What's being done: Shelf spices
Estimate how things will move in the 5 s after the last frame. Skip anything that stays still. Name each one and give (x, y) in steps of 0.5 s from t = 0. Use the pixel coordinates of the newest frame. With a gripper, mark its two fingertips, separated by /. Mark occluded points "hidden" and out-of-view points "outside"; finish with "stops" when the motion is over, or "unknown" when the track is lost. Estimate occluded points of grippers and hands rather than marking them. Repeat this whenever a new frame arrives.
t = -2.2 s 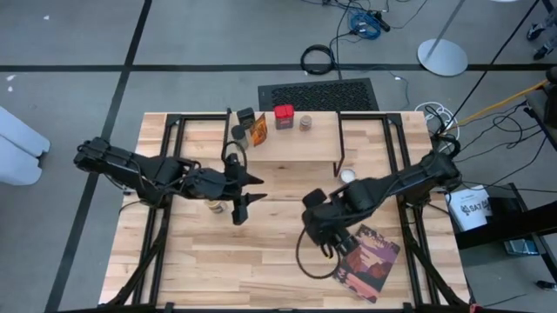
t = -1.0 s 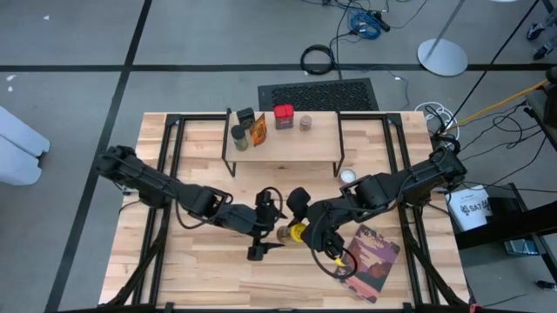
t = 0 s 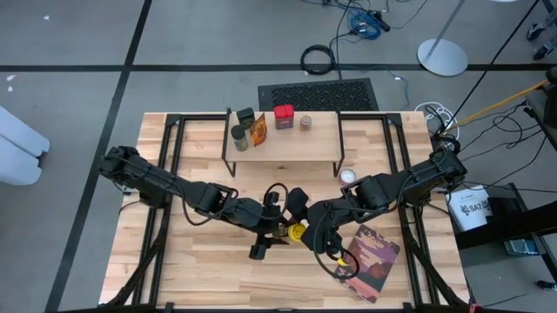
yellow-lidded spice jar: (290, 231) (289, 230) (288, 228) (286, 224) (278, 211) (273, 200) (270, 196) (269, 195) (269, 195) (269, 196) (290, 211)
robot's left gripper: (292, 227)/(288, 244) (292, 226)/(288, 243) (290, 220)/(287, 237) (284, 222)/(282, 237) (271, 202)/(270, 217) (266, 191)/(266, 206) (262, 185)/(263, 200) (262, 184)/(263, 199) (261, 184)/(262, 199) (261, 184)/(262, 204) (253, 189)/(254, 212)
robot's right gripper: (296, 236)/(286, 224) (296, 235)/(286, 220) (299, 238)/(288, 218) (303, 228)/(296, 205) (300, 220)/(302, 197) (279, 216)/(283, 194) (269, 204)/(275, 182) (262, 205)/(267, 183) (263, 200)/(266, 186) (264, 201)/(267, 187) (276, 203)/(278, 189)

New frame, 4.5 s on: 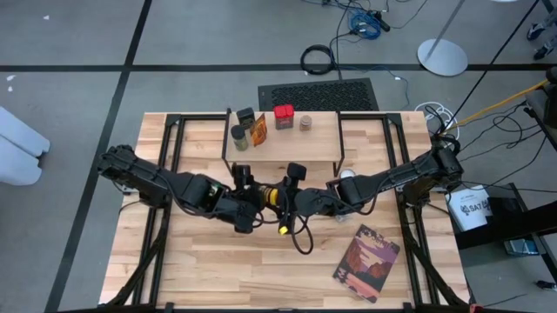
yellow-lidded spice jar: (269, 196) (290, 211) (310, 226) (328, 234) (343, 238) hidden hidden hidden hidden (341, 234) (330, 227)
robot's left gripper: (261, 184)/(262, 204) (253, 189)/(254, 212) (243, 184)/(247, 208) stops
robot's right gripper: (264, 201)/(267, 187) (276, 203)/(278, 189) (313, 231)/(307, 216) (340, 242)/(330, 231) (354, 245)/(343, 235) (366, 238)/(357, 226) (362, 241)/(355, 230) (354, 233)/(347, 222) (350, 225)/(343, 214) (351, 235)/(345, 224) (337, 232)/(330, 219)

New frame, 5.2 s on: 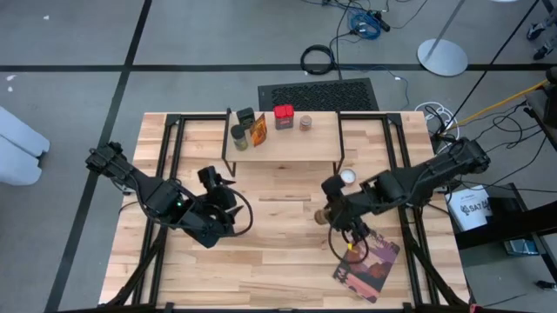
yellow-lidded spice jar: (325, 216) (331, 202) hidden hidden hidden hidden hidden hidden hidden hidden hidden
robot's right gripper: (332, 220)/(325, 208) (336, 203)/(329, 191) (353, 197)/(347, 184) (359, 222)/(352, 209) (358, 226)/(350, 215) (353, 229)/(346, 217) stops

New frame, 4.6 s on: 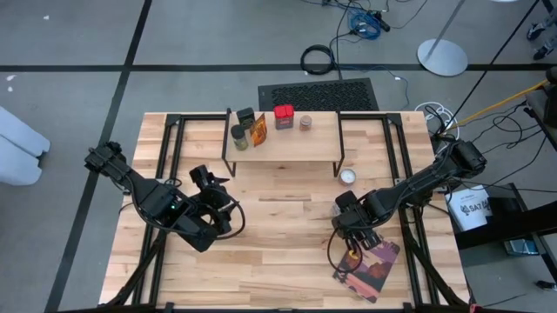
robot's left gripper: (230, 180)/(239, 202) (230, 180)/(239, 202) (230, 180)/(239, 202) (231, 172)/(241, 193) (233, 166)/(244, 187) (238, 157)/(249, 178) (238, 150)/(249, 170) stops
robot's right gripper: (353, 232)/(347, 221) (352, 233)/(345, 219) (350, 234)/(342, 219) (324, 198)/(323, 179) (321, 137)/(321, 119) (312, 117)/(313, 102) (305, 126)/(306, 113) (305, 129)/(305, 116) (304, 128)/(304, 118) (304, 128)/(304, 120) (307, 136)/(306, 127)

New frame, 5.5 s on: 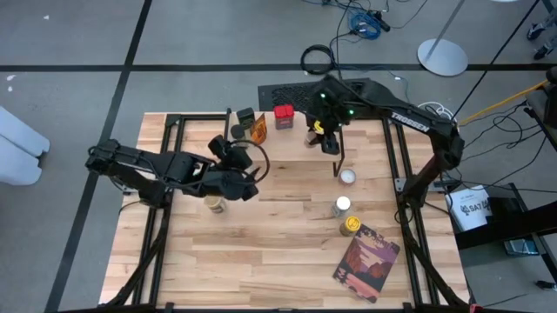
small pinkish spice jar: (312, 139) (321, 159) hidden hidden hidden hidden hidden hidden hidden hidden hidden
robot's left gripper: (248, 149)/(260, 168) (254, 155)/(264, 175) (257, 167)/(265, 189) (261, 186)/(268, 208) (263, 191)/(269, 214) (263, 191)/(269, 214) (261, 190)/(266, 214) (257, 197)/(260, 220) (255, 203)/(259, 227) (251, 216)/(252, 241) (247, 225)/(247, 250)
robot's right gripper: (310, 143)/(309, 134) (320, 166)/(318, 156) (325, 188)/(322, 178) (326, 202)/(324, 191) (323, 202)/(325, 192) (319, 200)/(324, 190) (321, 201)/(326, 192) (339, 210)/(345, 201) (334, 220)/(342, 212) (323, 232)/(331, 225) (326, 231)/(334, 225)

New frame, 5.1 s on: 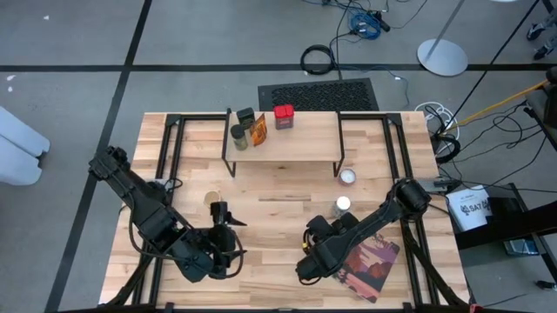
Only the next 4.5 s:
robot's left gripper: (247, 225)/(247, 250) (247, 225)/(247, 251) (247, 225)/(247, 250) (249, 220)/(251, 245) (253, 211)/(257, 235) (256, 205)/(261, 228) (256, 204)/(262, 227) (256, 204)/(262, 227) (256, 204)/(262, 227) (257, 171)/(267, 192)
robot's right gripper: (326, 231)/(334, 225) (324, 227)/(332, 221) (338, 225)/(345, 217) (365, 209)/(372, 201) (363, 215)/(371, 210) (363, 214)/(370, 209) (361, 217)/(368, 212) (360, 218)/(369, 212) (359, 218)/(369, 212) (356, 207)/(365, 199)

